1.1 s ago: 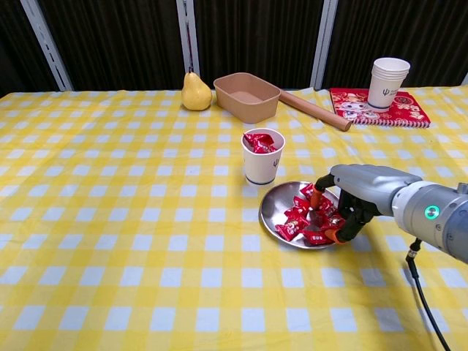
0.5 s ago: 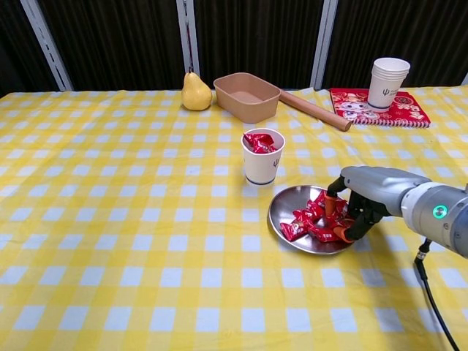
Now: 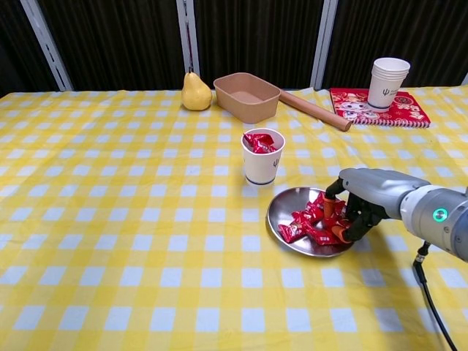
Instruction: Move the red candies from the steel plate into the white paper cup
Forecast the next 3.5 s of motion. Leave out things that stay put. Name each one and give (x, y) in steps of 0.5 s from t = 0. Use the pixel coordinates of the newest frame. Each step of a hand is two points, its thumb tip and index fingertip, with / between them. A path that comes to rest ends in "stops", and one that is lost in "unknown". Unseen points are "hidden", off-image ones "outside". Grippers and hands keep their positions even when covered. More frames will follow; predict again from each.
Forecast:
red wrapped candy: (336, 223) (327, 224) (320, 217) (299, 185) (269, 136) (262, 132) (257, 134) (258, 135)
red wrapped candy: (323, 236) (315, 246) stops
red wrapped candy: (292, 232) (287, 242) stops
red wrapped candy: (303, 220) (294, 227) stops
red wrapped candy: (313, 213) (304, 220) stops
robot hand: (333, 229)/(328, 216) (323, 230)/(317, 218) (316, 223)/(311, 211) (294, 190)/(290, 179) (262, 139)/(260, 129) (255, 133)/(254, 125) (249, 132)/(244, 122) (253, 132)/(245, 112)

